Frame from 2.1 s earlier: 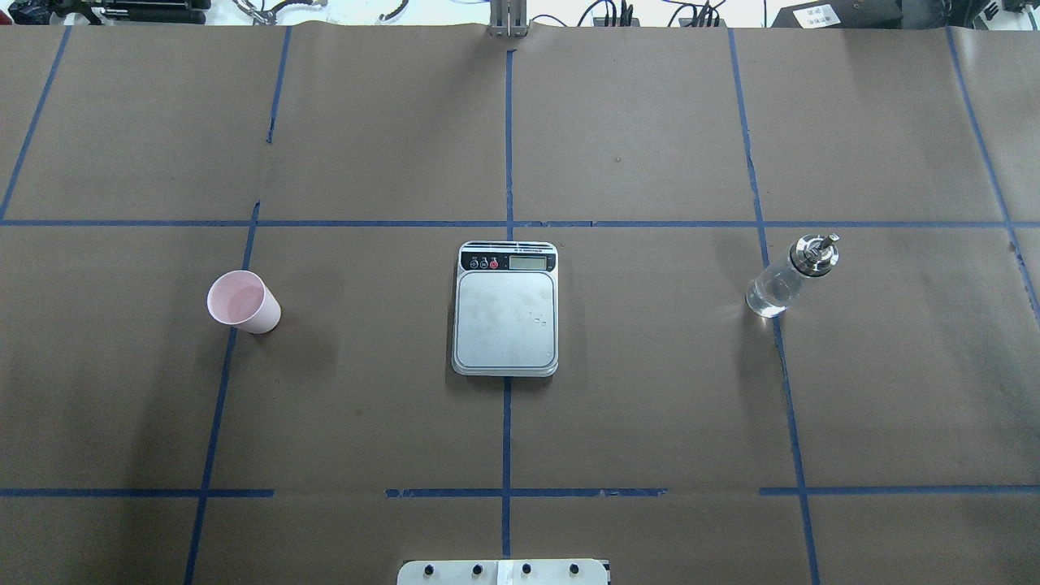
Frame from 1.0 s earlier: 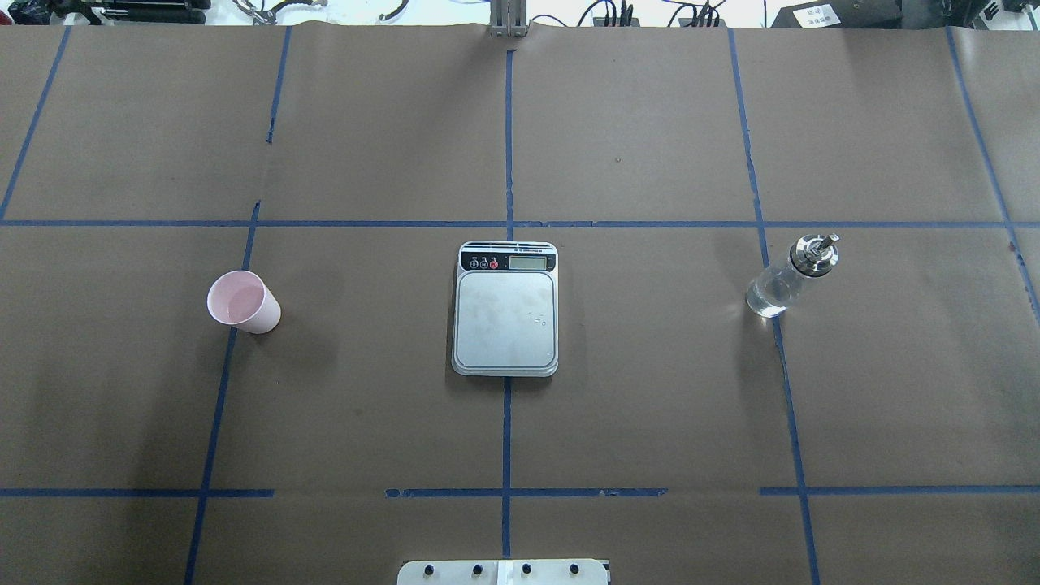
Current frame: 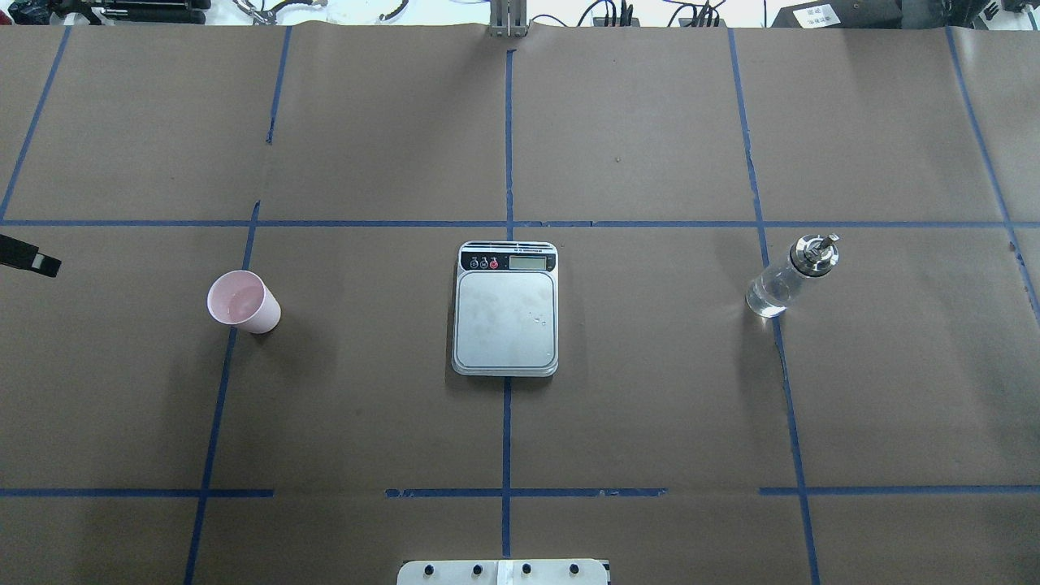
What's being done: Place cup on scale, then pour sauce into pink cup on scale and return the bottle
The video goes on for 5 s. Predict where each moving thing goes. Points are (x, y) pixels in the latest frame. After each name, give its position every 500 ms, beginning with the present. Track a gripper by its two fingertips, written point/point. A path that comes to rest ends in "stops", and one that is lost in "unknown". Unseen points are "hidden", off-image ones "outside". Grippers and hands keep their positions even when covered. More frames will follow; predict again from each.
pink cup: (245, 302) (245, 302) (245, 302) (245, 302) (265, 295) (345, 292) (479, 317) (512, 315) stops
robot's left gripper: outside/(47, 268) (138, 298)/(194, 300) (176, 311)/(231, 311) (192, 307)/(239, 307) (226, 304)/(234, 304) (322, 292)/(324, 292) (449, 326)/(451, 325) (485, 322)/(487, 322) (482, 322)/(484, 322) (480, 322)/(484, 321) (457, 309)/(500, 298)
robot's right gripper: outside outside outside outside outside outside outside outside outside outside (1037, 231)/outside

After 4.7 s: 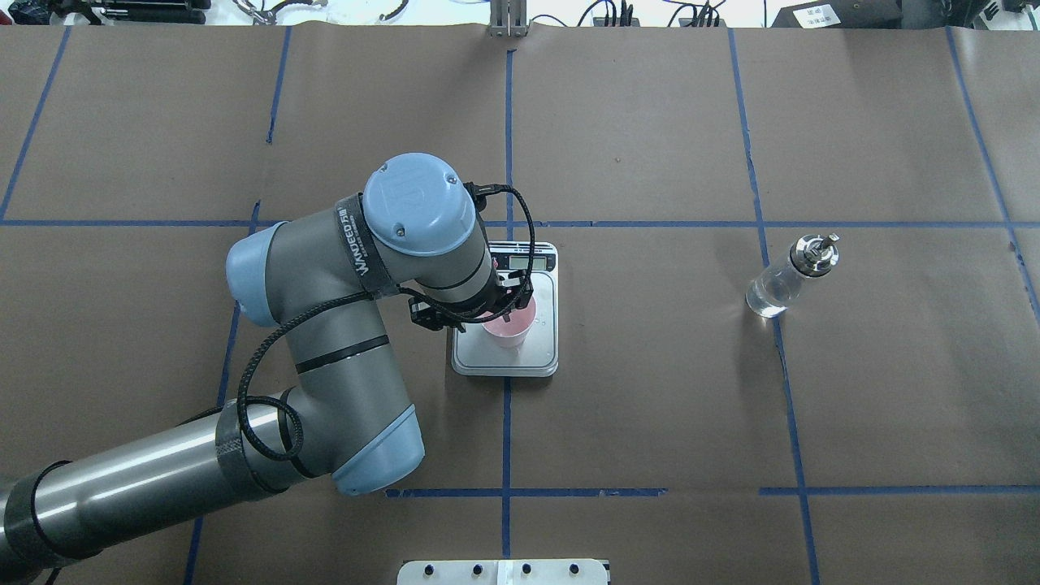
robot's left gripper: (471, 323)/(495, 317) (430, 288)/(475, 275) (390, 261)/(436, 250) stops
robot's right gripper: outside (1015, 243)/outside (890, 310)/(927, 295) (786, 359)/(826, 345) (764, 342)/(811, 329) (778, 328)/(832, 315) (774, 316)/(829, 302) (762, 315)/(817, 299) (766, 299)/(821, 284) (744, 285)/(799, 272) (757, 280)/(814, 269)

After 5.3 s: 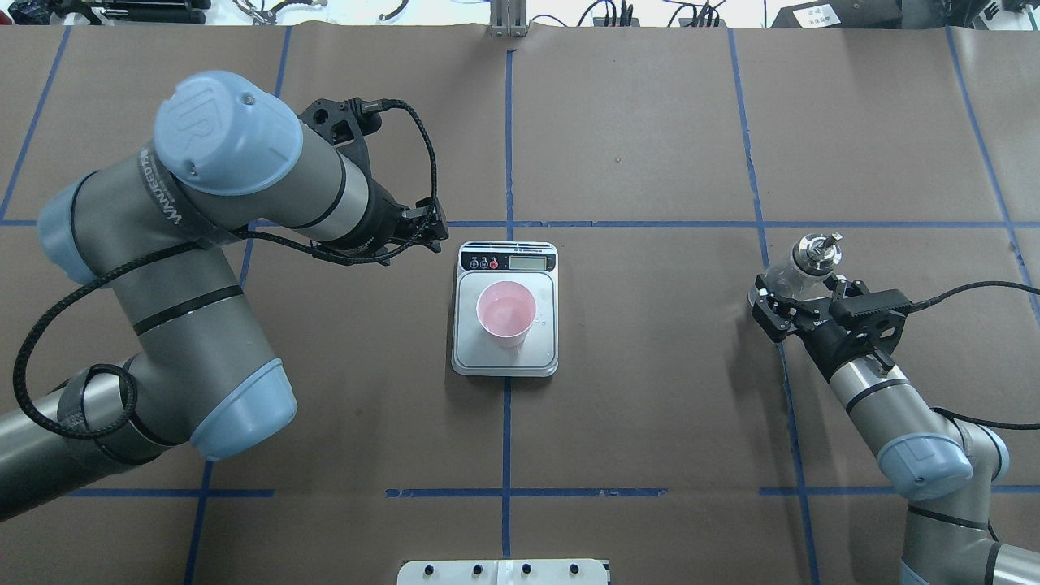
clear glass bottle with metal spout: (793, 276) (794, 276) (797, 272) (750, 254) (703, 235) (654, 239) (629, 242) stops
robot's left gripper: (388, 256)/(434, 244) (388, 256)/(434, 244) (388, 256)/(435, 244) (389, 255)/(435, 243) (365, 247)/(409, 235) (317, 224)/(361, 215) (252, 209)/(297, 207) (205, 203)/(250, 205) (195, 201)/(241, 203) stops
robot's right gripper: (760, 279)/(816, 269) (758, 279)/(812, 269) (762, 276)/(802, 267) (736, 265)/(777, 253) (686, 244)/(732, 229) (631, 248)/(675, 229) (620, 255)/(659, 230) (627, 248)/(655, 219) (635, 249)/(654, 219) (640, 250)/(654, 222) (644, 244)/(652, 216)

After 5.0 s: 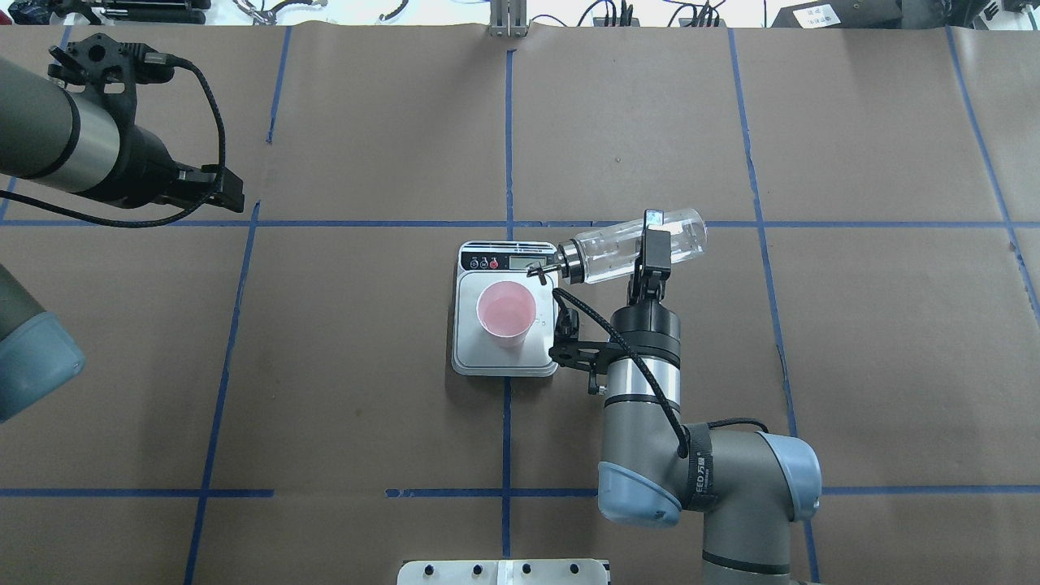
clear glass bottle with metal spout: (629, 247) (629, 246) (630, 243) (632, 238) (634, 233) (636, 230) (638, 228) (639, 228) (640, 226) (644, 230) (648, 235)
robot's right gripper: (644, 244)/(652, 216) (648, 240)/(650, 212) (650, 236)/(649, 208) (653, 230)/(648, 202) (655, 222)/(649, 194) (659, 221)/(652, 193) (662, 219)/(654, 192) (664, 217)/(654, 190) stops

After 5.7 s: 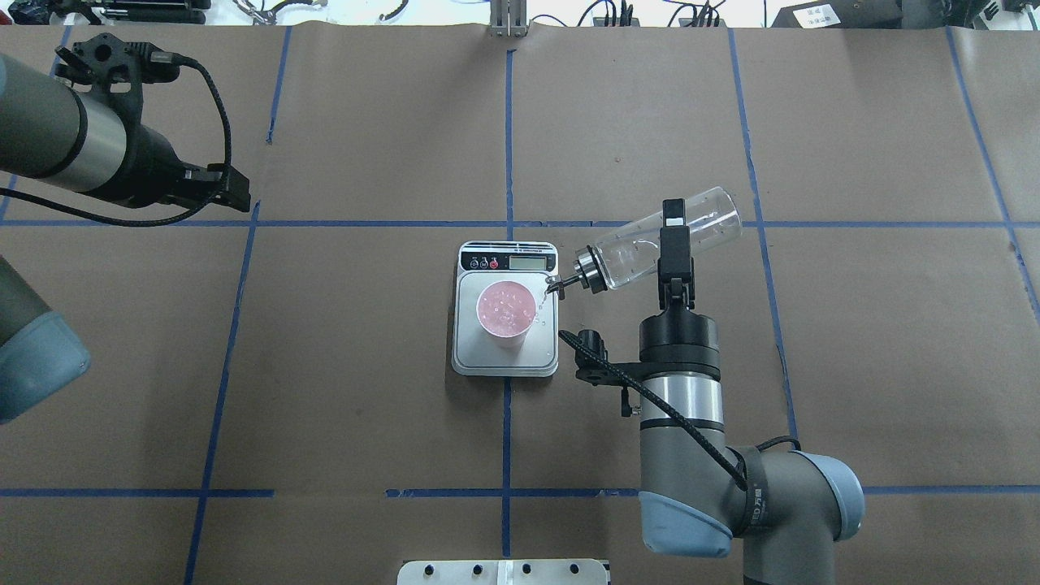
clear glass bottle with metal spout: (655, 242) (649, 251) (650, 262) (663, 276) (696, 282) (746, 280) (774, 283) (785, 286) stops
robot's right gripper: (673, 230)/(671, 203) (667, 237)/(675, 208) (646, 257)/(675, 228) (634, 274)/(677, 253) (664, 278)/(712, 267) (705, 270)/(750, 271) (739, 274)/(782, 279) (748, 281)/(792, 285) stops

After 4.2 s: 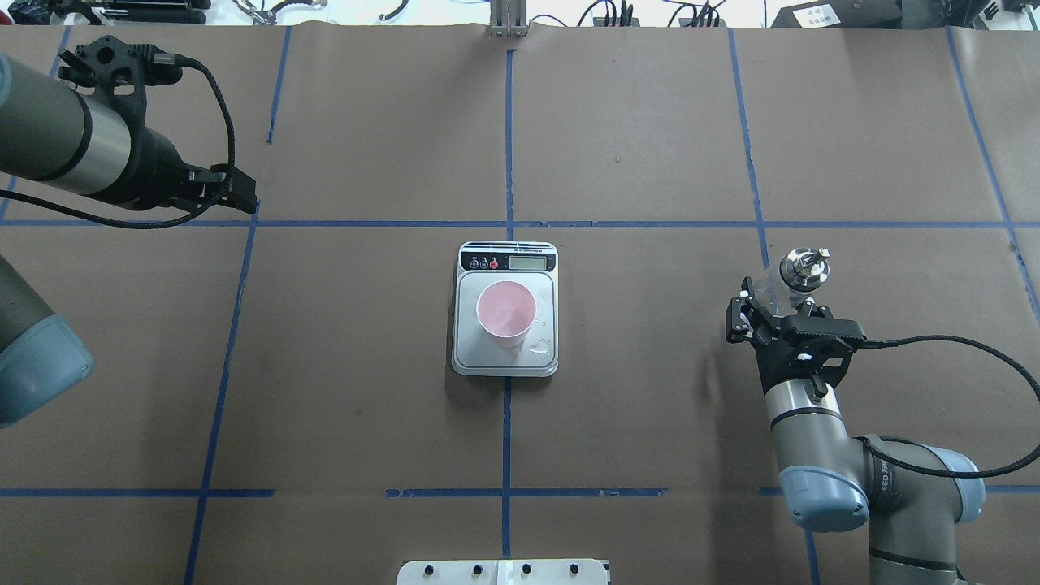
robot's right gripper: (748, 283)/(791, 287) (750, 284)/(792, 288) (748, 288)/(796, 292) (743, 291)/(804, 296) (745, 296)/(807, 301) (753, 327)/(815, 329) (778, 361)/(841, 360) (816, 373)/(877, 370) (824, 377)/(885, 372) (840, 372)/(903, 365) (855, 362)/(917, 355)

